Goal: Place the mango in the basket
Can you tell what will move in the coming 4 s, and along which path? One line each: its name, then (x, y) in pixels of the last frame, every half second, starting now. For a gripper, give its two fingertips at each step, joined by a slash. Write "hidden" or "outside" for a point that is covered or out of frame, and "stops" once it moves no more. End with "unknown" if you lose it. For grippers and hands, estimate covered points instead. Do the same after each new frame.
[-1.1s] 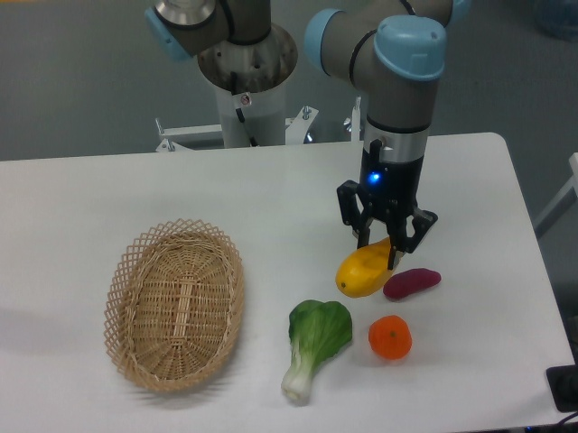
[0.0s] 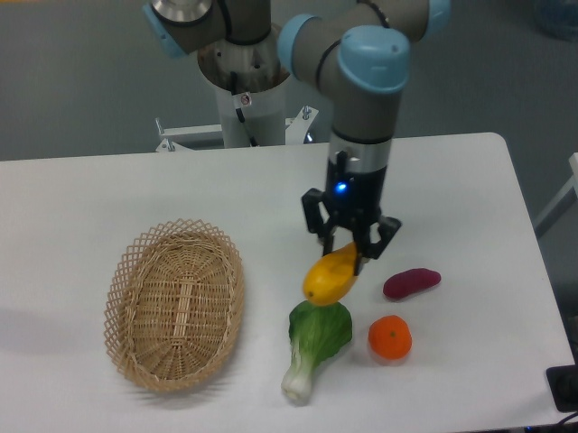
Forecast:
yellow mango: (331, 274) (256, 291) (191, 302) (164, 302) (161, 304) (164, 308) (162, 305) stops
gripper: (358, 268)/(337, 259) (276, 286)/(255, 277) (212, 297)/(196, 286) (178, 299)/(164, 286) (179, 299)/(165, 285) (202, 304)/(169, 274) (222, 306)/(184, 279) (295, 293)/(249, 273) (354, 245)/(308, 217)

